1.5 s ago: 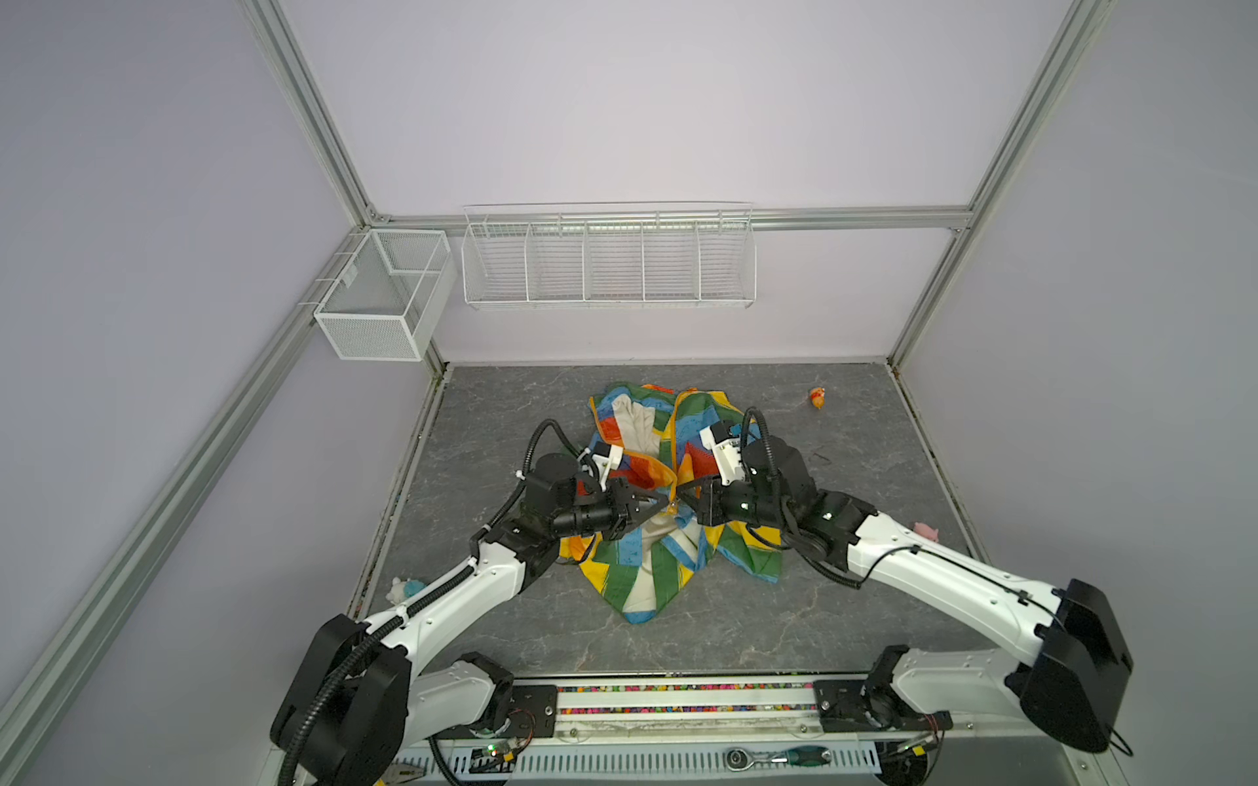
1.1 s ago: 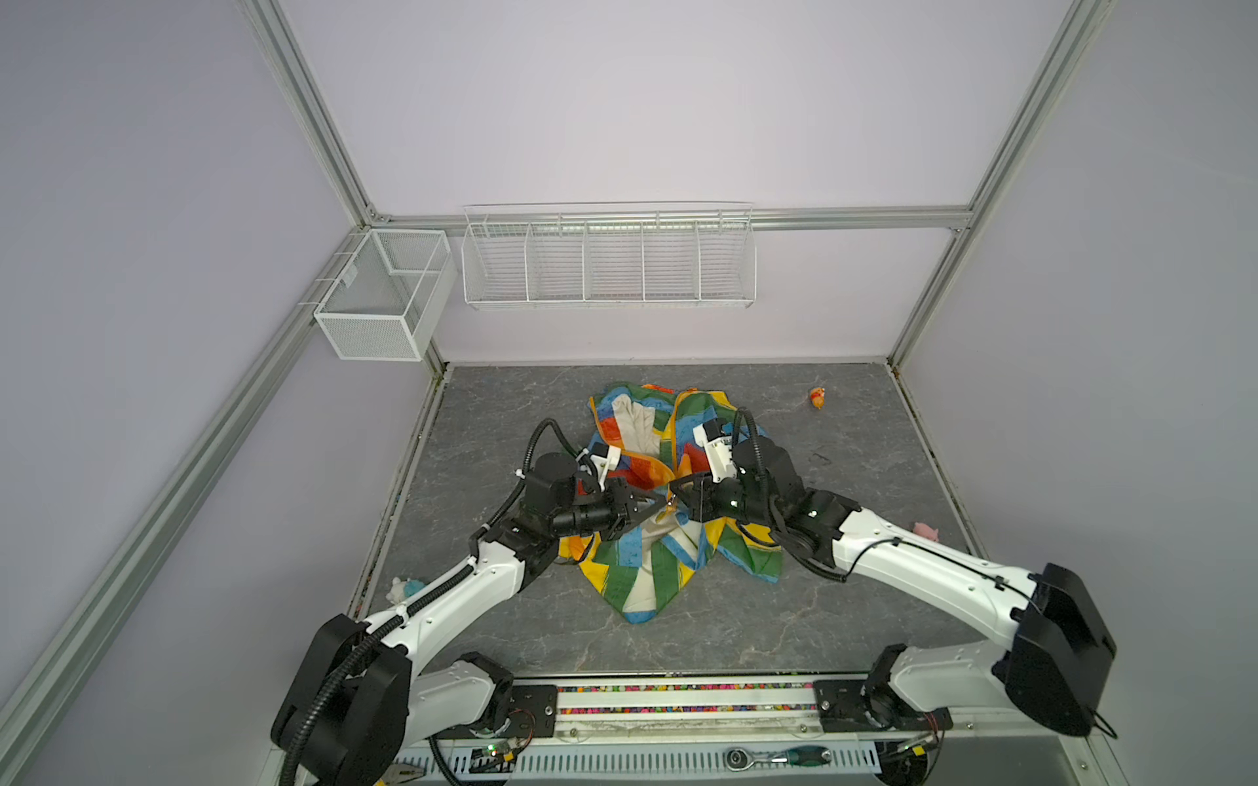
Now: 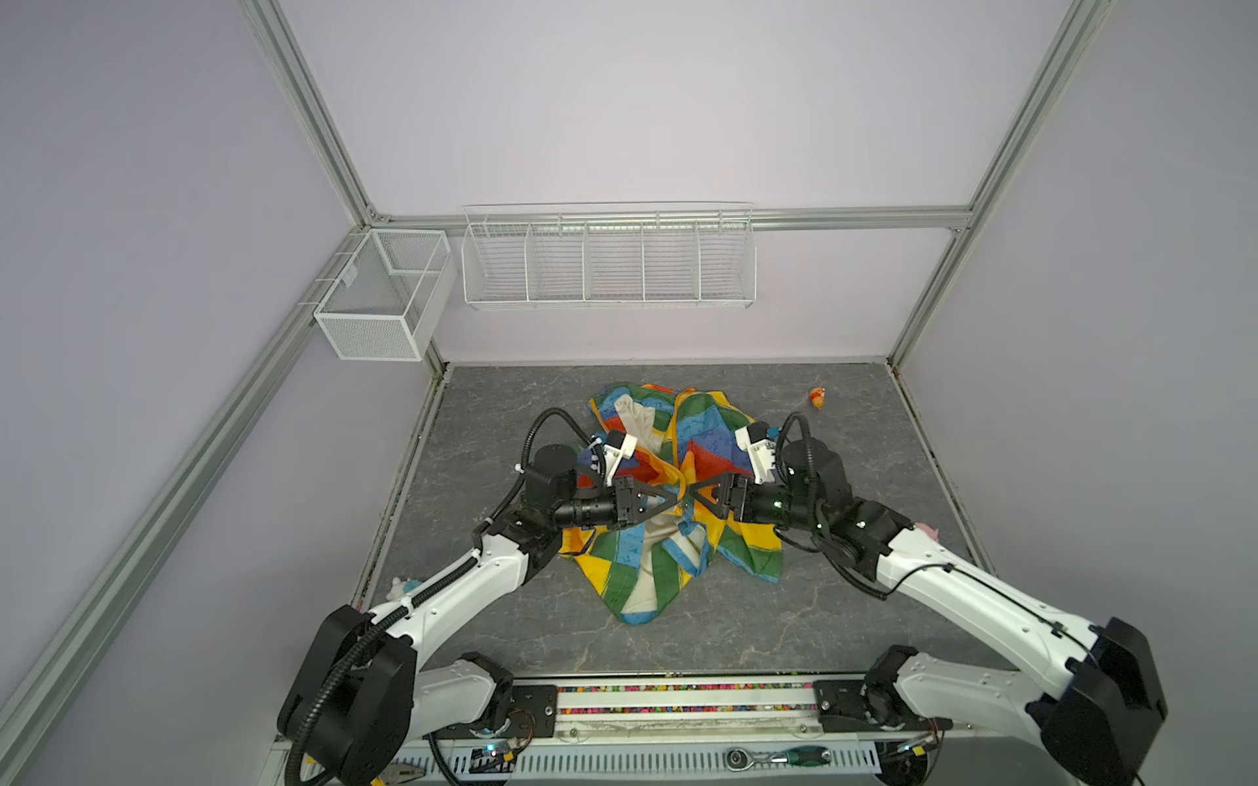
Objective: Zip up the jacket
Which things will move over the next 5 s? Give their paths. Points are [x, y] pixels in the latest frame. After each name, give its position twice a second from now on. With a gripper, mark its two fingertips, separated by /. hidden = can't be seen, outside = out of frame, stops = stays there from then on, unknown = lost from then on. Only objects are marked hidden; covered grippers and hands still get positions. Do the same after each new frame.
left gripper: [678, 495]/[678, 499] [684, 493]/[684, 497] [689, 492]/[689, 496] [680, 483]/[681, 486] [672, 449]/[674, 453] stops
right gripper: [690, 485]/[690, 491] [691, 484]/[692, 492] [692, 484]/[694, 493] [695, 479]/[703, 505] [683, 450]/[687, 484] [669, 435]/[675, 465] [678, 434]/[684, 461] [678, 439]/[683, 455] [676, 444]/[678, 450] stops

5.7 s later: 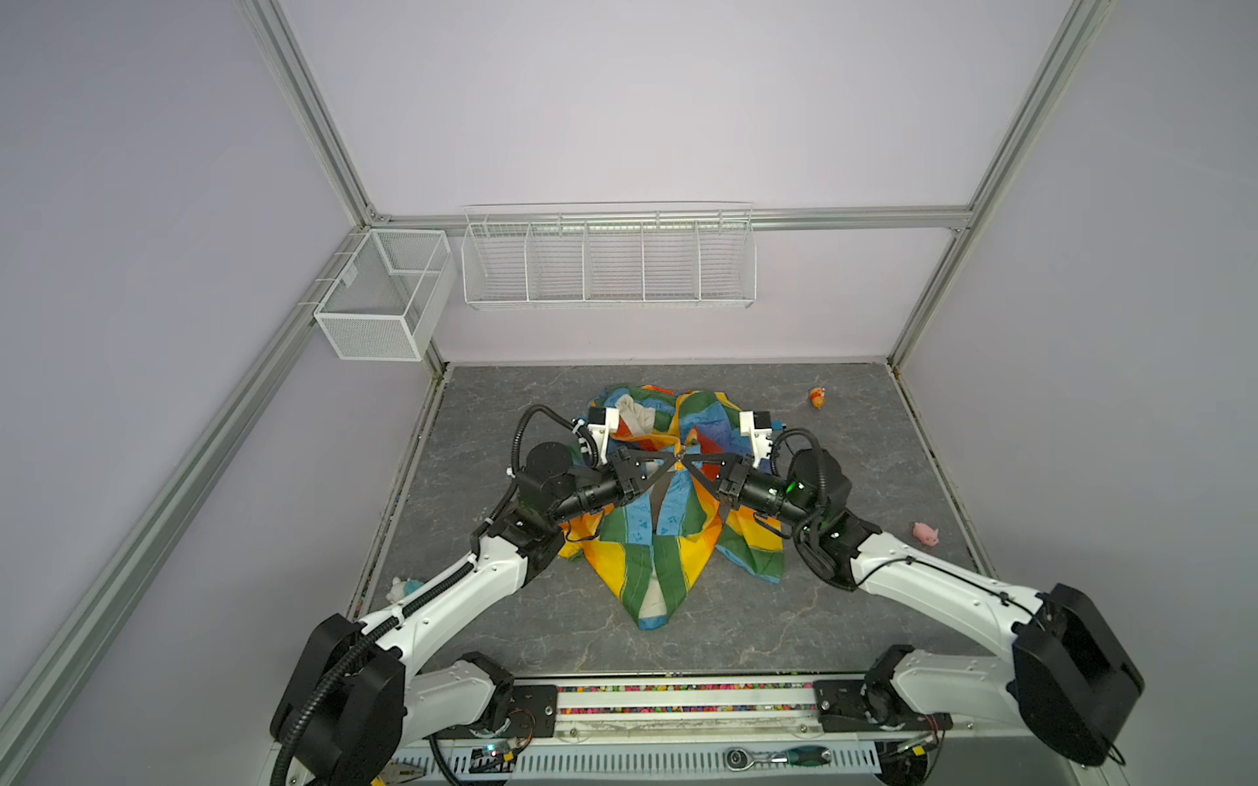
left gripper: [674, 456]/[676, 460] [676, 459]/[678, 463] [673, 466]/[675, 470] [672, 481]/[673, 485] [672, 500]/[672, 504] stops
right gripper: [682, 456]/[682, 460] [683, 457]/[683, 461] [693, 468]/[693, 472] [696, 476]/[696, 480] [696, 481]/[696, 485] [679, 489]/[679, 493] [674, 495]/[674, 499] stops

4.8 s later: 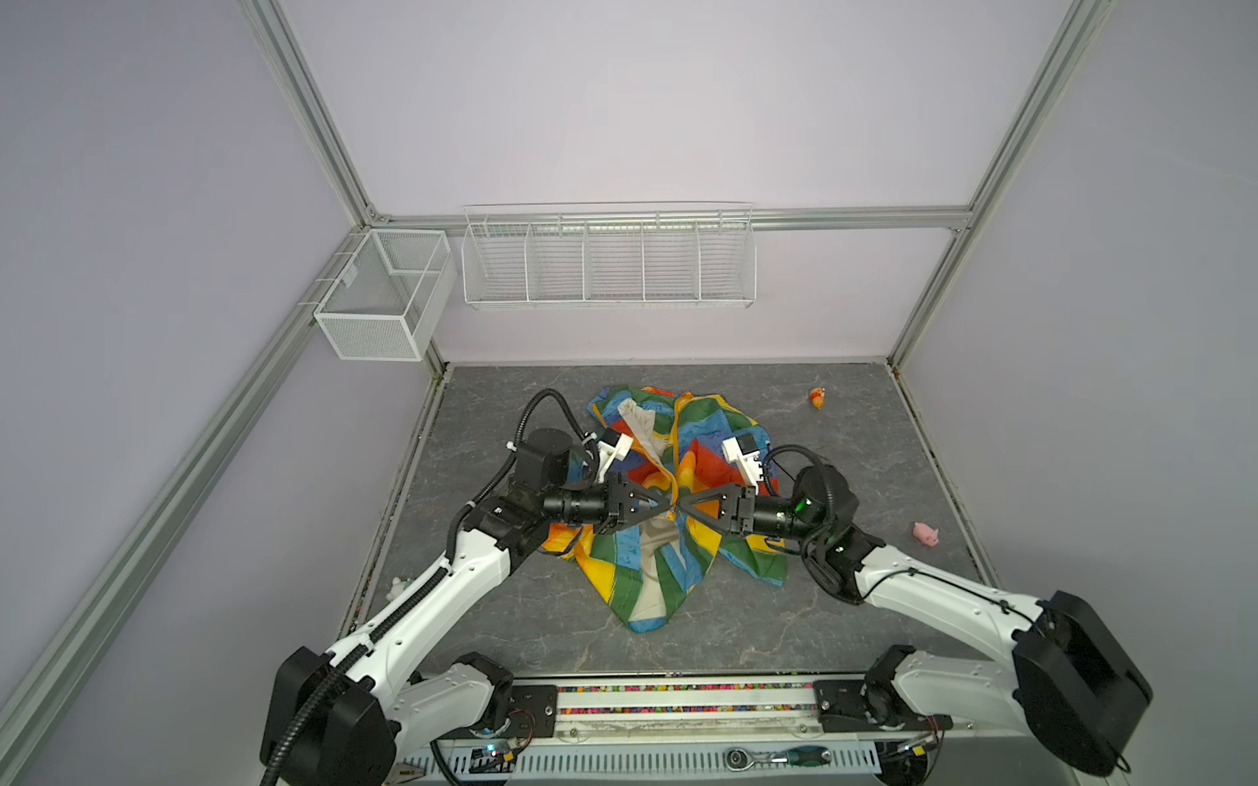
left gripper: [670, 501]/[670, 505] [670, 501]/[670, 505] [670, 501]/[670, 505] [670, 501]/[670, 505] [670, 501]/[670, 505] [670, 501]/[670, 505] [670, 501]/[670, 505] [670, 505]/[670, 509] [670, 503]/[670, 509] [660, 502]/[648, 529] [662, 505]/[647, 537]

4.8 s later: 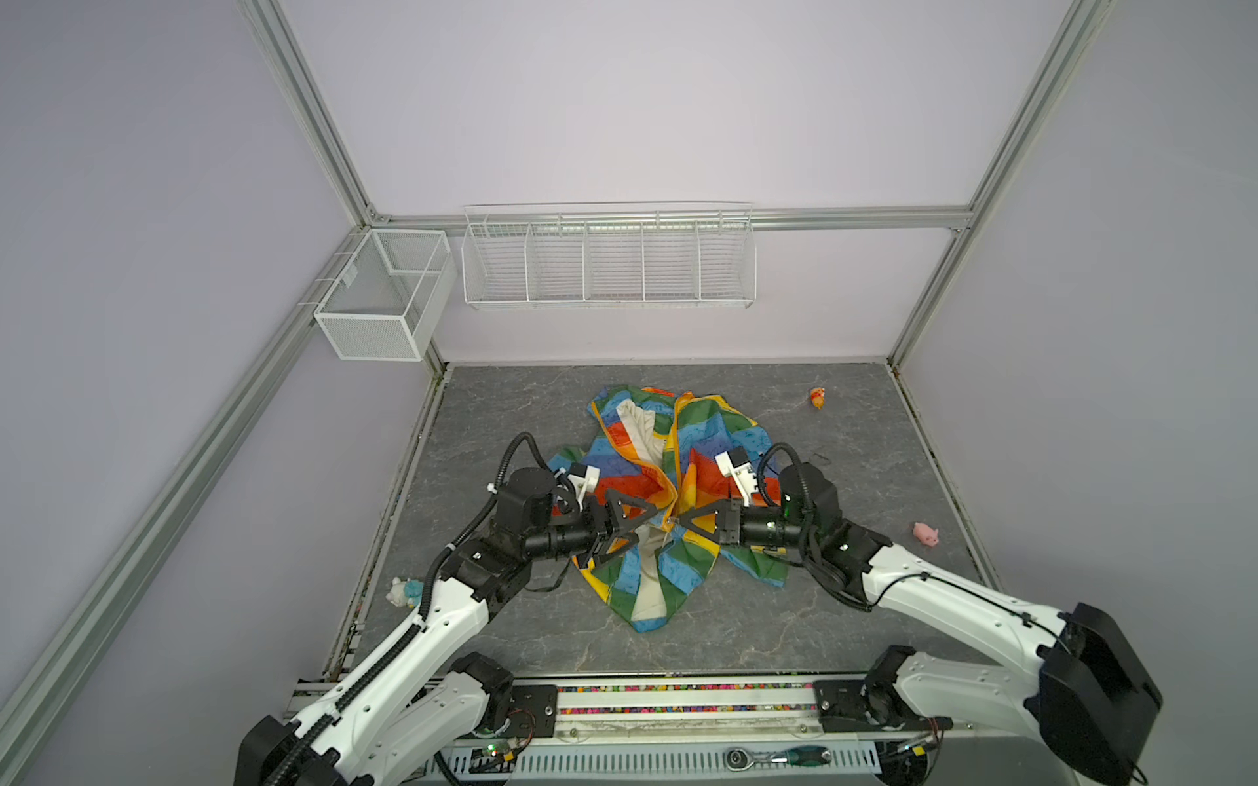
left gripper: [655, 507]/[639, 540] [672, 501]/[658, 533] [670, 505]/[660, 519] stops

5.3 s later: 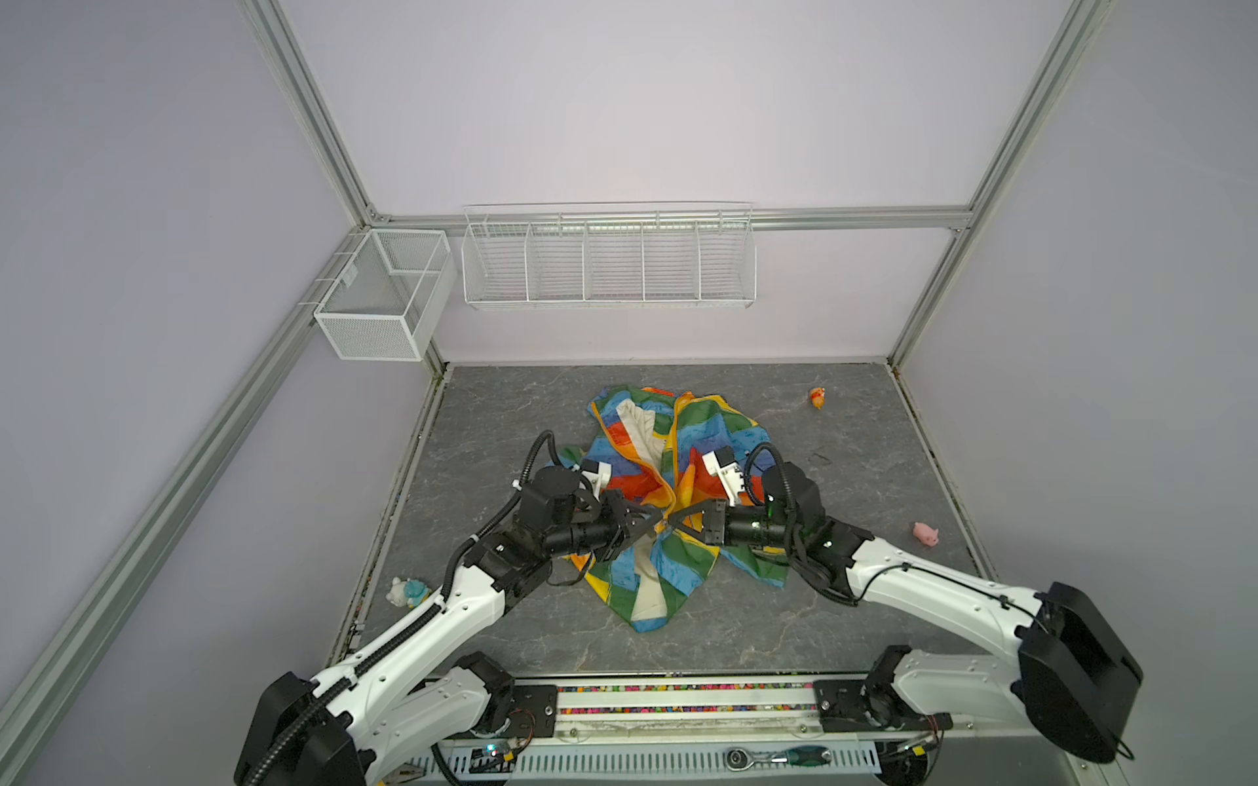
left gripper: [662, 513]/[662, 517] [666, 514]/[666, 518] [672, 500]/[672, 504] stops
right gripper: [666, 517]/[666, 521] [674, 514]/[674, 518] [680, 509]/[680, 512] [680, 498]/[680, 502] [680, 491]/[681, 500] [675, 489]/[679, 503] [679, 488]/[682, 502] [682, 493]/[684, 511] stops

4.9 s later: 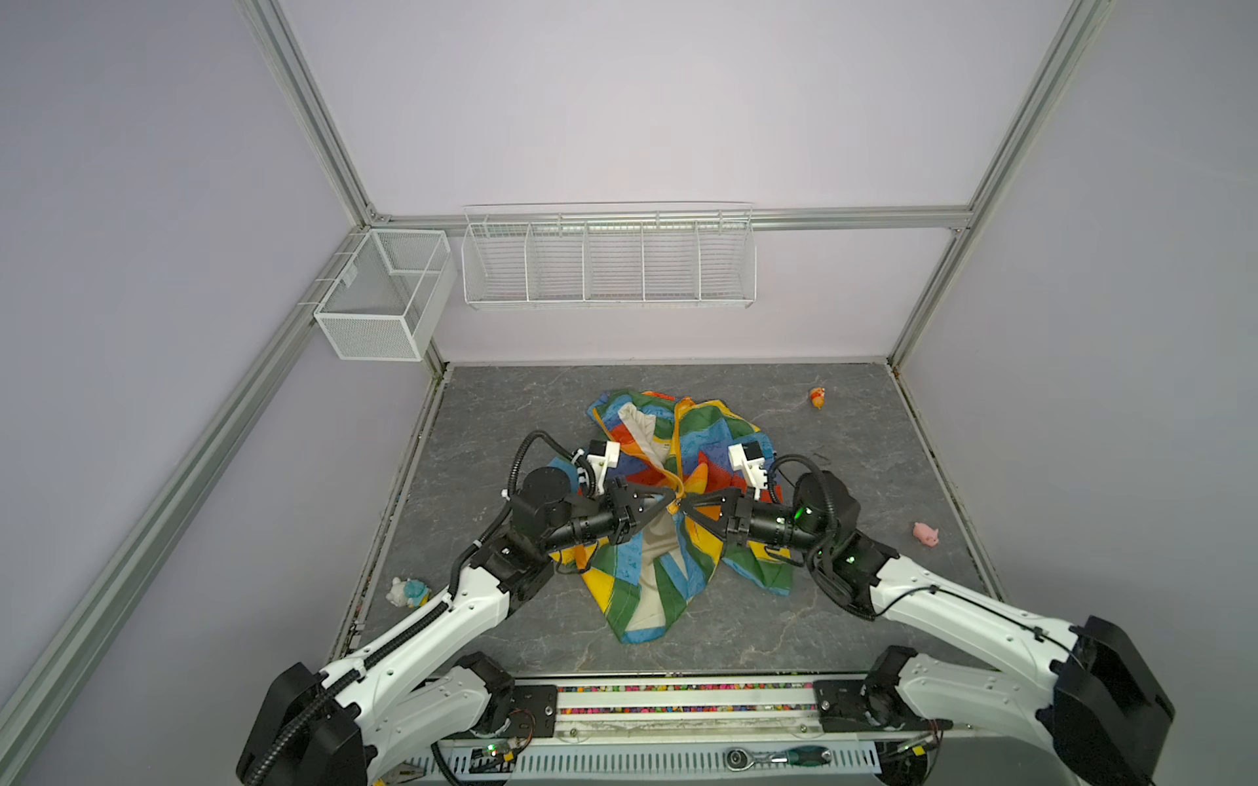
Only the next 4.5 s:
left gripper: [674, 493]/[674, 497] [671, 496]/[671, 500] [669, 497]/[669, 501] [667, 497]/[667, 501] [666, 498]/[666, 502] [669, 501]/[669, 505] [666, 509]/[666, 513] [655, 521]/[655, 525] [635, 562]/[635, 566] [641, 572]/[627, 595]
right gripper: [682, 499]/[682, 507] [677, 502]/[677, 507] [673, 505]/[673, 509] [671, 505]/[671, 509] [673, 503]/[673, 506] [680, 498]/[680, 501] [690, 486]/[690, 490] [692, 470]/[692, 474] [692, 489]/[692, 493] [690, 493]/[690, 497]

